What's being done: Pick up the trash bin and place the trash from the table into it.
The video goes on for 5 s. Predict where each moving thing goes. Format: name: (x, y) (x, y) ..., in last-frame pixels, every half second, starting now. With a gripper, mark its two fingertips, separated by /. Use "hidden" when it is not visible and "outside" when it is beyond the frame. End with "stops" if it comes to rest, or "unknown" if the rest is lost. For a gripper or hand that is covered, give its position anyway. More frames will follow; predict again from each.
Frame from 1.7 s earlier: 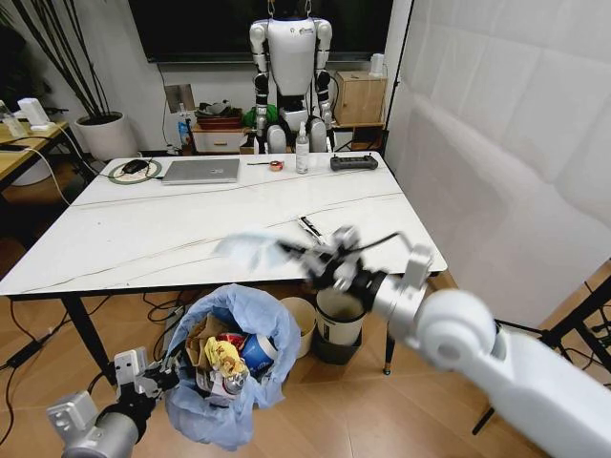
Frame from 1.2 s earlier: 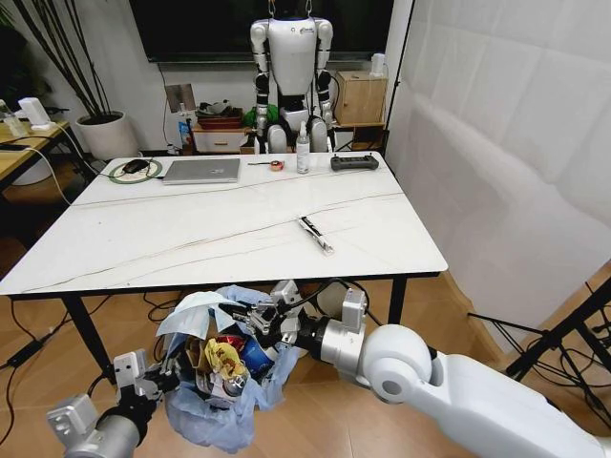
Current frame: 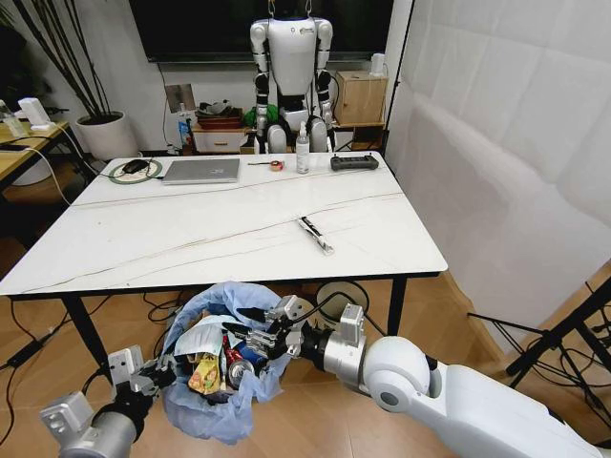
long black and white package: (315, 235) (315, 235) (315, 235) (315, 235) (315, 235) (315, 235) (315, 235) (313, 228) (309, 210) (305, 192) (271, 236)
robot's right gripper: (241, 314)/(230, 326) (257, 299)/(230, 329) (296, 230)/(266, 244) (338, 230)/(310, 238) (326, 225)/(300, 231) (328, 226)/(303, 234) (330, 237)/(310, 243) (325, 241)/(319, 243) (328, 238)/(327, 238) (320, 208)/(320, 208) (263, 279)/(263, 279)

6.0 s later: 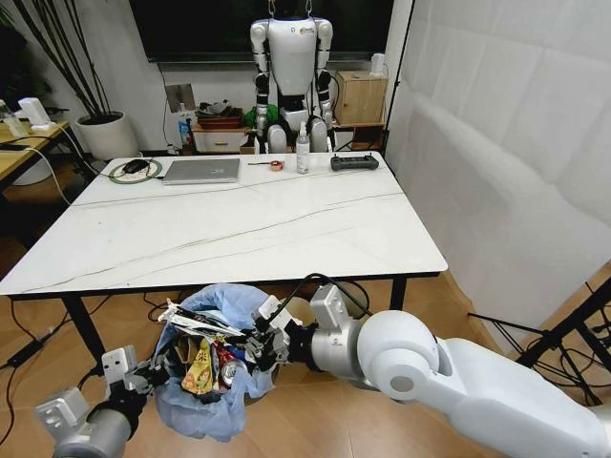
light blue face mask: (207, 326) (208, 326) (208, 326) (212, 331) (210, 332) (216, 332) (214, 334) (213, 335) (213, 335) (214, 334) (211, 339)
long black and white package: (204, 325) (205, 338) (205, 350) (209, 355) (208, 355) (215, 355) (212, 357) (210, 358) (211, 358) (212, 357) (209, 363)
robot's right gripper: (231, 340)/(231, 340) (229, 342)/(228, 343) (233, 339)/(224, 350) (243, 276)/(219, 298) (386, 209)/(353, 213) (479, 286)/(439, 293) (479, 309)/(437, 312) stops

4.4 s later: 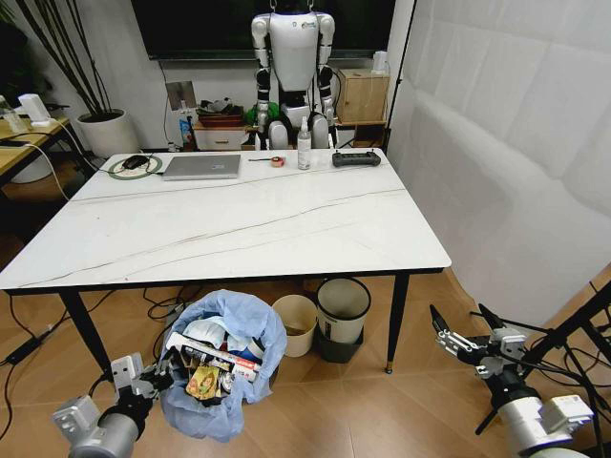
trash bin with blue liner: (223, 364) (220, 370) (216, 377) (211, 387) (201, 403) (196, 406) stops
light blue face mask: (215, 333) (212, 338) (208, 346) (202, 359) (195, 379) (190, 383) stops
long black and white package: (213, 356) (210, 362) (206, 369) (201, 377) (194, 395) (189, 398) stops
robot's left gripper: (174, 349)/(174, 349) (174, 352)/(174, 352) (170, 362)/(170, 362) (167, 377)/(168, 376) (159, 401)/(160, 401) (155, 404)/(155, 404) stops

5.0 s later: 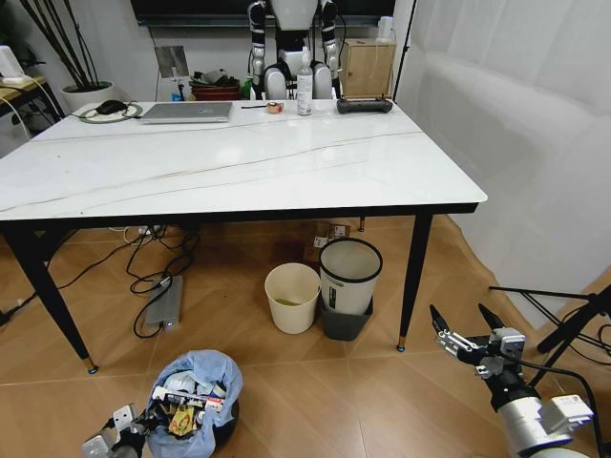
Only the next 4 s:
robot's left gripper: (155, 404)/(155, 404) (153, 401)/(153, 401) (153, 402)/(153, 402) (157, 406)/(158, 405) (149, 408)/(164, 399) (126, 412)/(158, 395) (114, 355)/(154, 347) (127, 312)/(171, 311) (127, 313)/(171, 312)

